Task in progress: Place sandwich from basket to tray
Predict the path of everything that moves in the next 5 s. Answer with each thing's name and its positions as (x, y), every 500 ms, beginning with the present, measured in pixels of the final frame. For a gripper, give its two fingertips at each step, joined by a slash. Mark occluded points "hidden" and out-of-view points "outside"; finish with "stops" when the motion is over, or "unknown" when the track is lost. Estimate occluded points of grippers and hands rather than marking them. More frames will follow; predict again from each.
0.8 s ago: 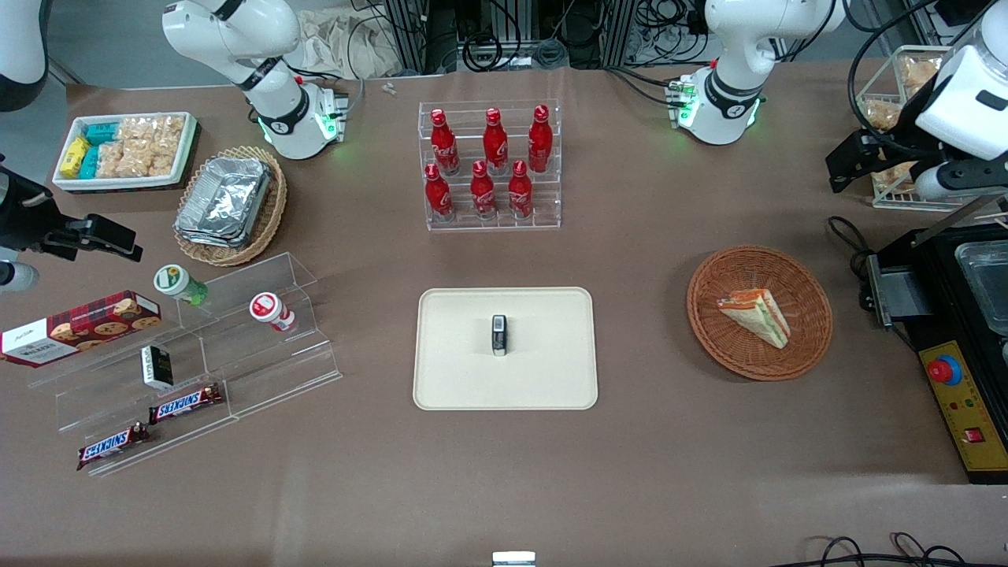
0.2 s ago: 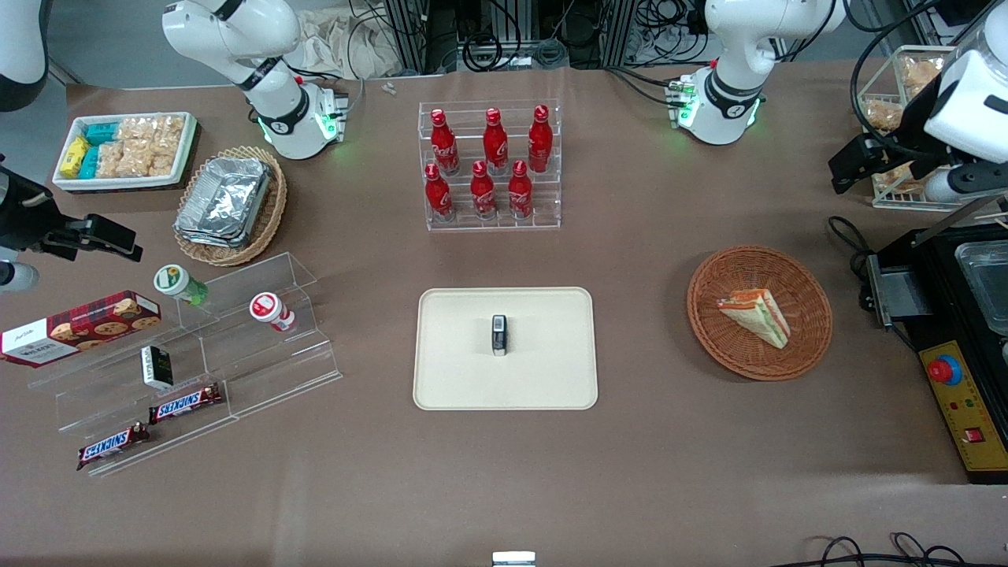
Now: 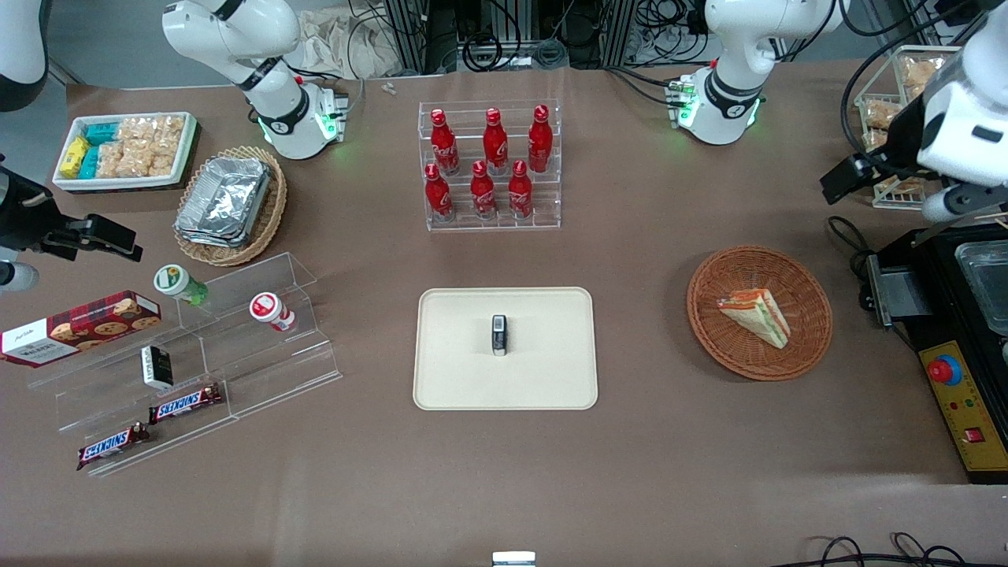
triangular sandwich: (756, 317) (756, 317) (756, 317) (756, 317) (756, 317) (759, 320) (754, 304) (713, 296) (628, 317) (580, 341) (568, 347)
gripper: (830, 201)/(892, 179) (786, 271)/(823, 237) (776, 300)/(802, 267) (757, 320)/(782, 288) (744, 327)/(768, 297) (751, 322)/(761, 310) (775, 279)/(785, 275) (701, 270)/(712, 271) (619, 293)/(629, 295) (566, 326)/(576, 328) (561, 332)/(579, 336)

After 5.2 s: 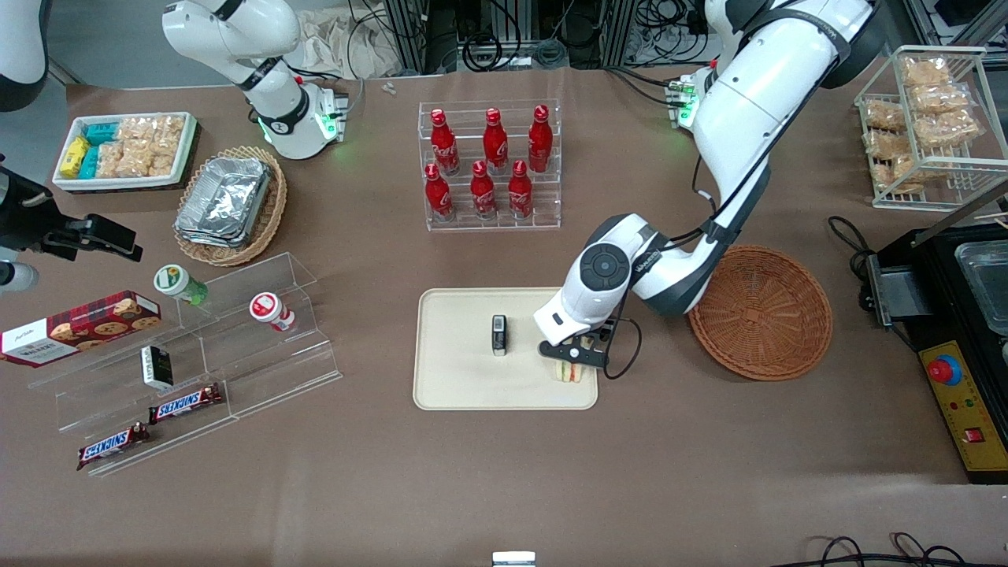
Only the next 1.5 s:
gripper: (554, 332)/(585, 338) (570, 318)/(620, 322) (727, 250)/(789, 255) (820, 222)/(883, 218)

